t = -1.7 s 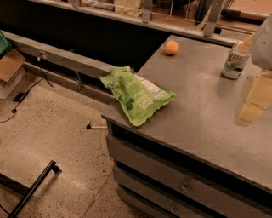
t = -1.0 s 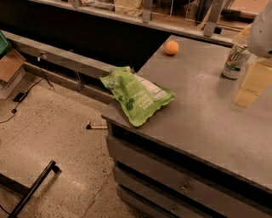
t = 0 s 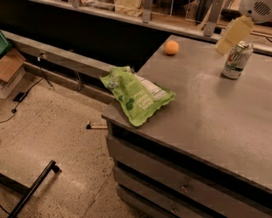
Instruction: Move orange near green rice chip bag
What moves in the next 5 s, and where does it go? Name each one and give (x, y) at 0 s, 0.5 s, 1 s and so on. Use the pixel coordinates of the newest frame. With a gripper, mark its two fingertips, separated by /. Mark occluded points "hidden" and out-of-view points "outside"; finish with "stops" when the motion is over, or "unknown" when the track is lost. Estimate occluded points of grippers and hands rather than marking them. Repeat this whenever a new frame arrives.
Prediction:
robot gripper with yellow fingers: (217, 55)/(219, 39) (207, 50)/(209, 37) (196, 45)/(199, 35) (188, 43)/(191, 35) (184, 44)/(187, 37) (179, 46)/(182, 39) (174, 50)/(178, 42) (168, 53)/(173, 44) (163, 54)/(168, 44) stops

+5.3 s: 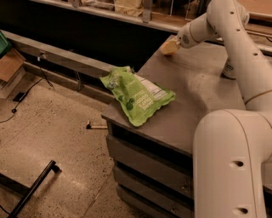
orange: (169, 49) (178, 48) (188, 48) (189, 53) (190, 57) (196, 75) (198, 82) (191, 83) (187, 84) (185, 85) (184, 86)
robot gripper with yellow fingers: (162, 52)/(167, 44) (173, 53)/(177, 43) (184, 55)/(187, 42) (185, 59)/(188, 46) (185, 64)/(189, 50) (193, 82)/(195, 67) (195, 89)/(196, 74) (188, 89)/(189, 75) (184, 90)/(185, 76) (182, 91)/(184, 75) (181, 92)/(184, 71)

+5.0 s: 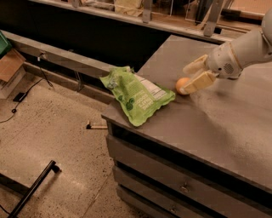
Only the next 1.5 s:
orange: (184, 86) (186, 89) (189, 91) (190, 93)
robot gripper with yellow fingers: (181, 92)/(184, 71) (195, 93)/(199, 62) (209, 94)/(214, 53) (218, 95)/(224, 47)

